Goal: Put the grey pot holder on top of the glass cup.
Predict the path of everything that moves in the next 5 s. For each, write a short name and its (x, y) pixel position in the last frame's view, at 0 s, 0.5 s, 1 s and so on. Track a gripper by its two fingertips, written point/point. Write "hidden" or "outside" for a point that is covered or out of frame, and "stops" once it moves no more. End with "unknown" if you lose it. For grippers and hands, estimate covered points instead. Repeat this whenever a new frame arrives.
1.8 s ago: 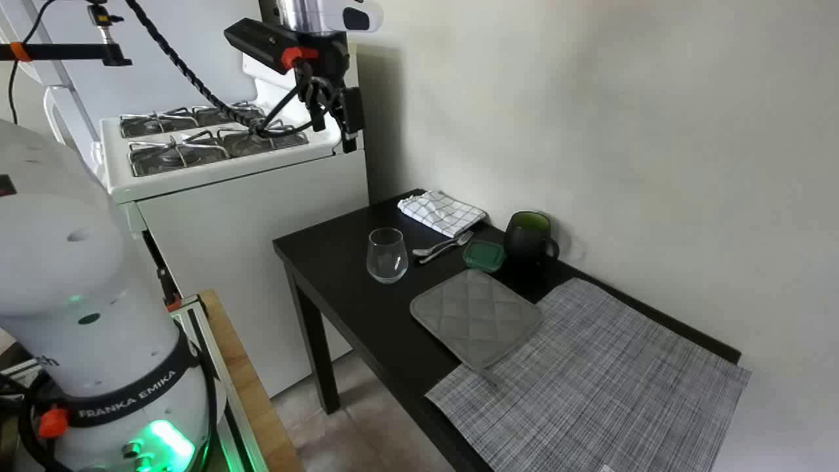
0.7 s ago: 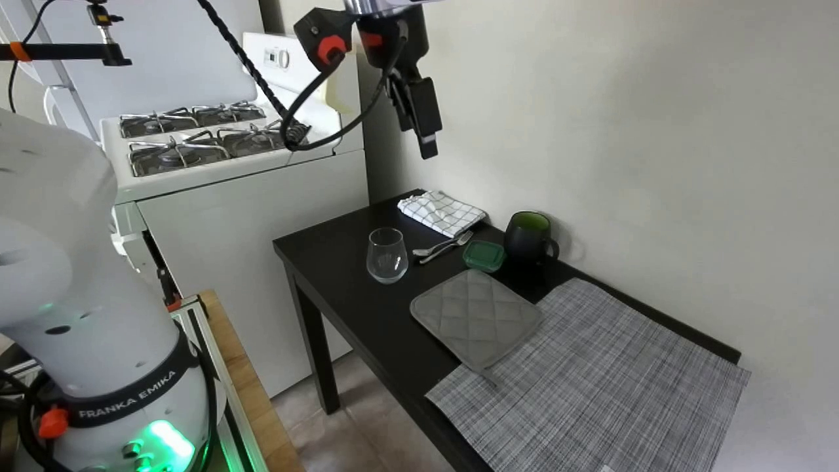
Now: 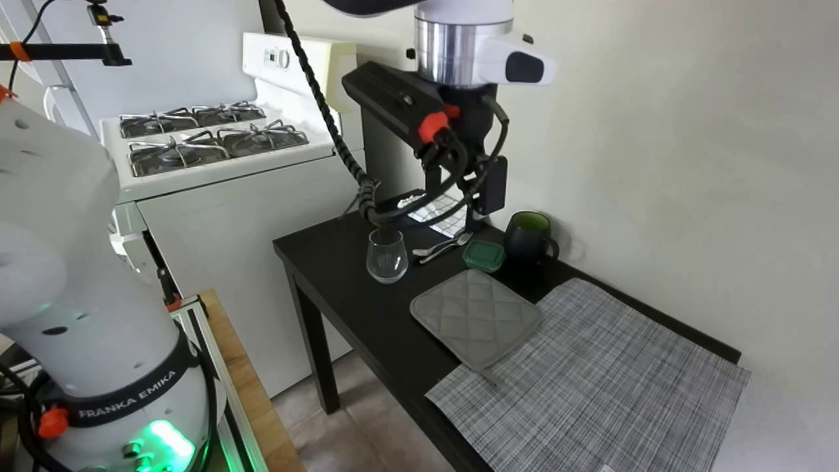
gripper: (473, 228)/(435, 194) (473, 255)/(428, 220) (483, 257)/(439, 221) (511, 265)/(465, 228) (503, 269)/(469, 226) (504, 288)/(479, 242) (512, 318)/(483, 274) (507, 339)/(477, 295) (517, 346)/(483, 306) stops

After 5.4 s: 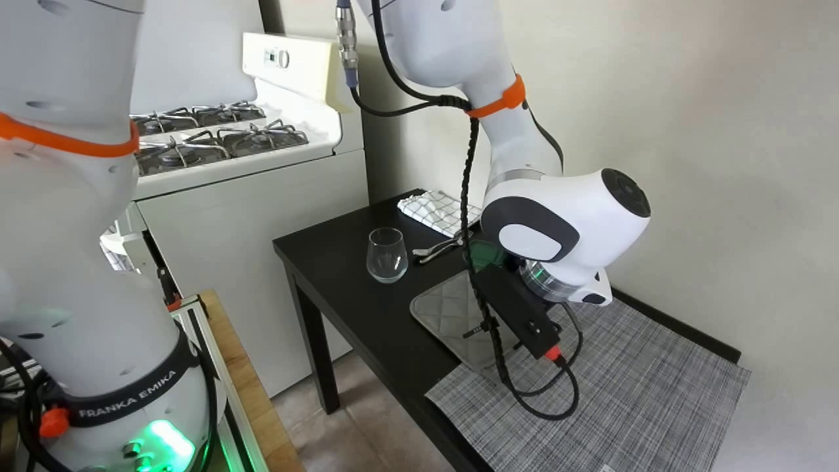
grey quilted pot holder: (476, 317) (471, 314) (464, 307) (465, 306) (465, 299) (465, 292) (467, 283) (469, 271) (458, 239) (447, 206) (435, 173)
gripper: (515, 346)/(483, 308) (509, 347)/(485, 318) (499, 337)/(493, 329) (501, 331)/(499, 329) (506, 316)/(504, 314) (498, 299)/(496, 298) (493, 286)/(491, 284) (487, 247)/(485, 245) (468, 204)/(466, 202) (454, 169)/(452, 168) (445, 140)/(443, 138)

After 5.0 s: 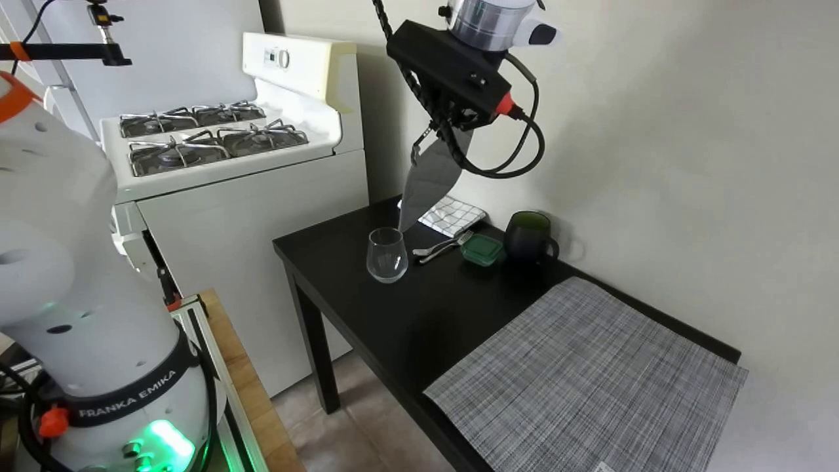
grey quilted pot holder: (435, 173) (432, 162) (428, 151) (423, 144) (408, 152) (391, 163) (376, 177) (373, 201) (368, 215) (380, 216) (392, 218)
gripper: (445, 140)/(443, 138) (437, 120)/(434, 118) (437, 118)/(434, 117) (433, 113)/(431, 111) (417, 107)/(414, 106) (400, 128)/(398, 126) (392, 145)/(390, 143) (391, 172)/(390, 169) (390, 189)/(389, 187) (406, 196)/(404, 194) (421, 202)/(419, 200)

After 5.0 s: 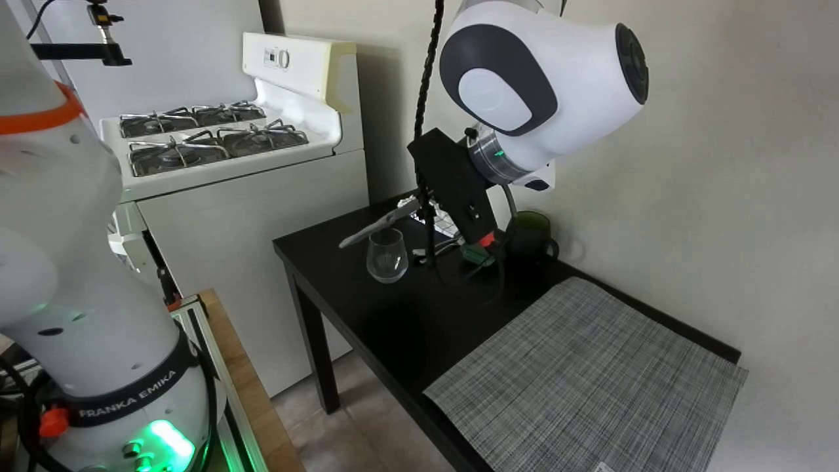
grey quilted pot holder: (392, 218) (395, 222) (397, 226) (395, 227) (392, 230) (390, 236) stops
gripper: (421, 202)/(419, 200) (422, 213)/(421, 211) (433, 225)/(432, 223) (431, 223)/(430, 221) (427, 231)/(426, 229) (426, 241)/(425, 239) (437, 250)/(422, 229) (457, 240)/(429, 205) (446, 183)/(412, 154) (426, 167)/(389, 147) (420, 165)/(382, 151)

